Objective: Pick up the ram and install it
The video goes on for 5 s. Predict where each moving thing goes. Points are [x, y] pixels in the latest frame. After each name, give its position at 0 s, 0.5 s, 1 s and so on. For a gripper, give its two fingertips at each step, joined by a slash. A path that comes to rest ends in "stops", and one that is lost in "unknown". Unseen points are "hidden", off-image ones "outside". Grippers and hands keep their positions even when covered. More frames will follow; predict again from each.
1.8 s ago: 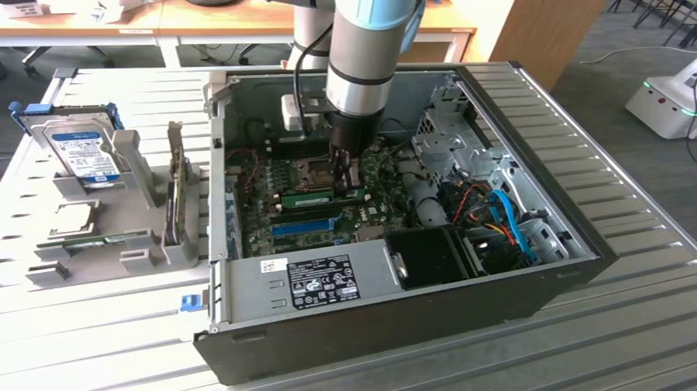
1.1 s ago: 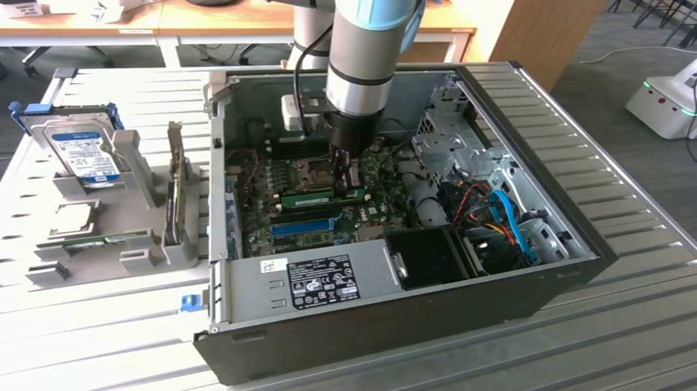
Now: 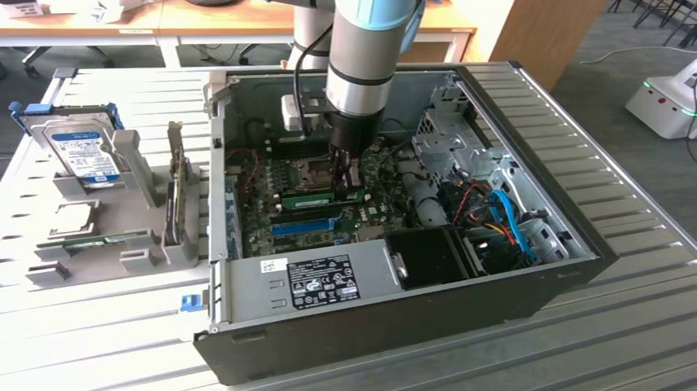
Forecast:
black robot gripper: [340, 199]/[339, 193] [340, 198]/[339, 191] [340, 194]/[339, 186] [341, 188]/[340, 179] [341, 181]/[340, 173] [342, 175]/[341, 166] [342, 168]/[341, 159] [343, 161]/[342, 152] [345, 155]/[344, 146] [345, 149]/[344, 140] [346, 145]/[345, 136]

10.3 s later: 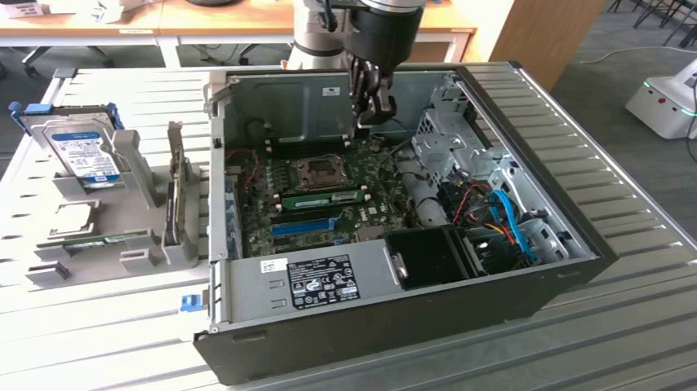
black robot gripper: [360, 139]/[359, 136] [364, 139]/[363, 136] [365, 139]/[364, 136] [365, 139]/[364, 136] [364, 141]/[363, 138] [364, 143]/[363, 140] [363, 146]/[361, 143] [362, 149]/[361, 146] [361, 153]/[360, 149] [360, 156]/[359, 153] [359, 159]/[358, 156]

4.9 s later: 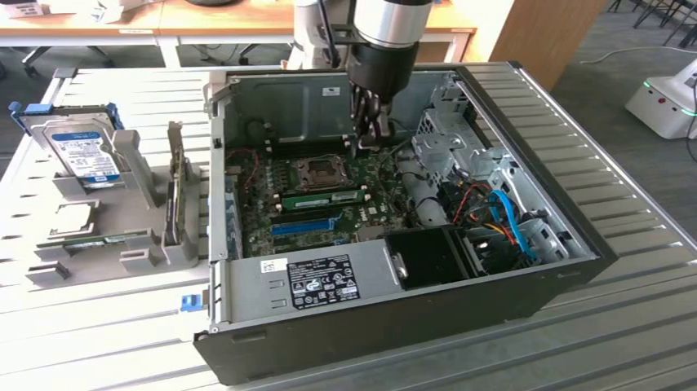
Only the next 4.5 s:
black robot gripper: [359, 159]/[358, 155] [359, 161]/[358, 158] [359, 164]/[358, 161] [359, 166]/[358, 163] [358, 169]/[357, 166] [358, 172]/[357, 168] [358, 174]/[357, 171] [357, 177]/[356, 173] stops

